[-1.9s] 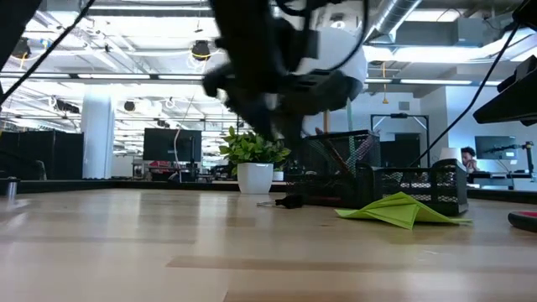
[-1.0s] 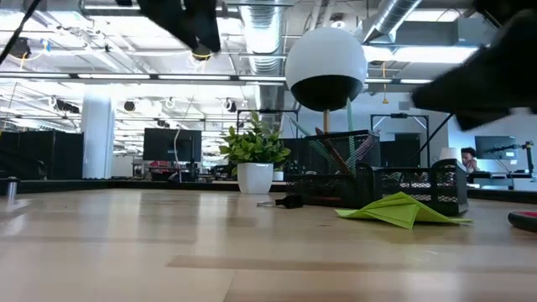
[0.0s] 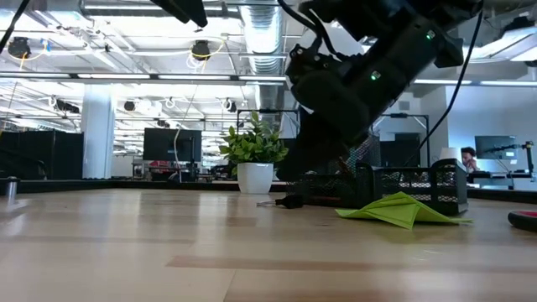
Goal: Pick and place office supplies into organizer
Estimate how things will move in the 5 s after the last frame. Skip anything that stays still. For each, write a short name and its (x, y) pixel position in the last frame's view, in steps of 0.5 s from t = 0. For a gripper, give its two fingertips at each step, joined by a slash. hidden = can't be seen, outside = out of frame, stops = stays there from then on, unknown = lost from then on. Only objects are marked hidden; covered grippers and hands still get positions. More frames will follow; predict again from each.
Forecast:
black binder clip: (284, 202) (284, 202) (256, 203) (248, 202) (242, 202) (241, 202) (241, 202) (250, 190) (296, 150) (344, 148) hidden
black mesh desk organizer: (375, 177) (379, 177) (382, 177) (382, 177) (383, 177) (383, 177) (383, 177) (383, 177) (386, 177) stops
robot's left gripper: (187, 22)/(202, 26) (187, 22)/(202, 27) (185, 25)/(200, 29) (181, 29)/(194, 34) (181, 29)/(194, 34) (180, 30)/(193, 35) (180, 30)/(193, 35) (176, 33)/(189, 37) (173, 31)/(187, 34) (168, 25)/(181, 27) (168, 23)/(181, 25)
robot's right gripper: (281, 176)/(288, 176) (291, 192)/(300, 190) (271, 209)/(283, 205) (260, 200)/(266, 190) (255, 205)/(254, 197) (251, 202)/(252, 196) (253, 202)/(254, 200) (253, 198)/(260, 198) (309, 143)/(318, 143) (348, 157)/(357, 154) (344, 156)/(354, 150)

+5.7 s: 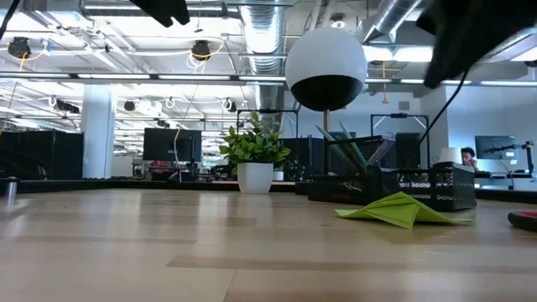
green sticky notes: (402, 211) (398, 208) (394, 206) (390, 204) (401, 178) (413, 152) (424, 126) (431, 142) (439, 158) (429, 161) (426, 162)
robot's right gripper: (442, 78)/(426, 86) (404, 199)/(380, 175) (388, 200)/(376, 185) (372, 190)/(372, 190) (411, 54)/(411, 54) (408, 84)/(408, 84) (406, 100)/(406, 100) (420, 112)/(420, 112) (422, 140)/(421, 139) (411, 136)/(410, 131) (407, 141)/(406, 135)

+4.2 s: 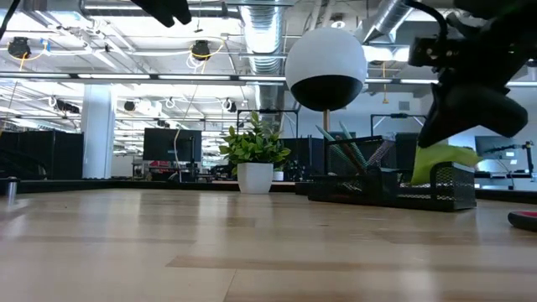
green sticky notes: (442, 164) (425, 161) (426, 163) (426, 165) (424, 174) (423, 183) (424, 189) (425, 195) stops
robot's right gripper: (420, 145)/(420, 142) (409, 134)/(407, 128) (409, 137)/(407, 132) (409, 138)/(408, 136) (422, 115)/(422, 115) (400, 148)/(400, 148) (402, 104)/(402, 104) outside outside outside outside

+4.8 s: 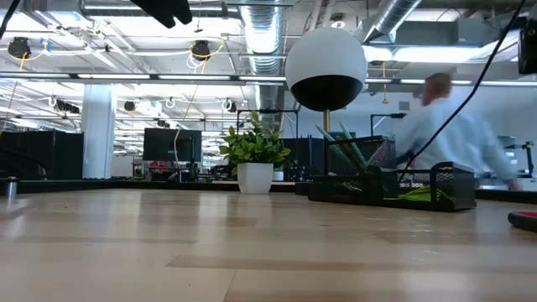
red and black scissors: (530, 221) (530, 219) (529, 217) (516, 202) (445, 128) (362, 54) (358, 81) (353, 108) (350, 124) (350, 81) (344, 134)
robot's left gripper: (173, 27)/(187, 24) (173, 27)/(187, 24) (174, 27)/(187, 24) (176, 25)/(190, 22) (176, 25)/(190, 22) (175, 25)/(188, 23) (175, 25)/(188, 23) (176, 25)/(188, 23) (176, 25)/(188, 23) (171, 24)/(184, 23) (162, 19)/(175, 16)
robot's right gripper: outside outside outside outside (430, 113)/(430, 112) (379, 42)/(380, 42) (375, 55)/(376, 54) (365, 87)/(366, 85) (366, 107)/(368, 100) (357, 53)/(361, 47) (367, 78)/(370, 75)

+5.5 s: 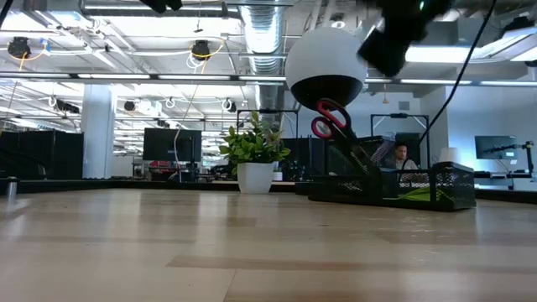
robot's left gripper: (163, 13)/(176, 11) outside outside outside outside (149, 11)/outside (152, 26)/(132, 6) (141, 114)/(123, 100) (114, 156)/(92, 147) (116, 56)/(86, 34) (117, 59)/(89, 36)
robot's right gripper: (368, 63)/(372, 58) outside outside outside (453, 3)/(445, 10) (441, 49)/(435, 55) (438, 59)/(431, 65) stops

